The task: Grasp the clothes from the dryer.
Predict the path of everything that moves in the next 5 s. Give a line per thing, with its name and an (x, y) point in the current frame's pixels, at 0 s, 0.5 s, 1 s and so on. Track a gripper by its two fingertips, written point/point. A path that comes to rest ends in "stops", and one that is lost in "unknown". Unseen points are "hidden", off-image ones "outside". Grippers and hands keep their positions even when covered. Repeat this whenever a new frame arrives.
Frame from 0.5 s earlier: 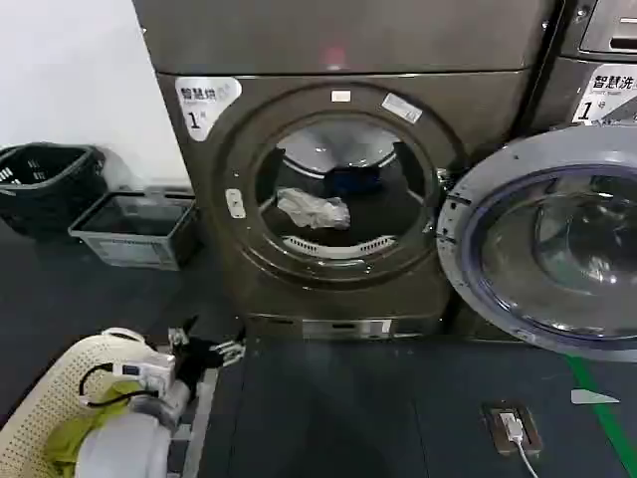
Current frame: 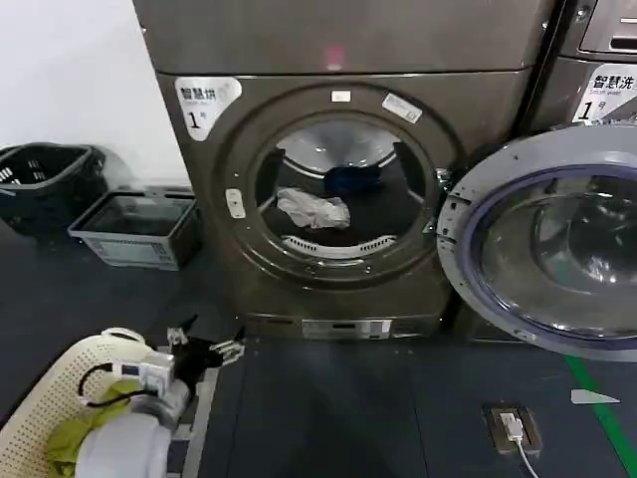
light gray cloth: (313, 209) (299, 209) (286, 209) (273, 209) (267, 210) (260, 211) (255, 215) (252, 224) (250, 233) (246, 245) (242, 259)

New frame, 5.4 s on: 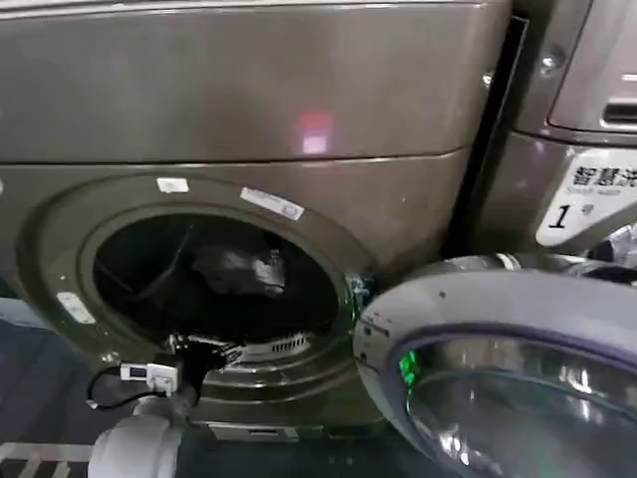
light gray cloth: (239, 270) (237, 283) (239, 282) (239, 282) (239, 282) (239, 282) (239, 282) (238, 282) (237, 283) (242, 280) (250, 274)
black robot gripper: (195, 320)/(244, 330) (196, 319)/(245, 329) (199, 296)/(244, 305) (207, 271)/(249, 280) (214, 246)/(254, 256) (217, 248)/(257, 258) (218, 255)/(256, 264) (216, 259)/(253, 267) (215, 262)/(250, 269) (231, 266)/(245, 270) (244, 251)/(251, 254)

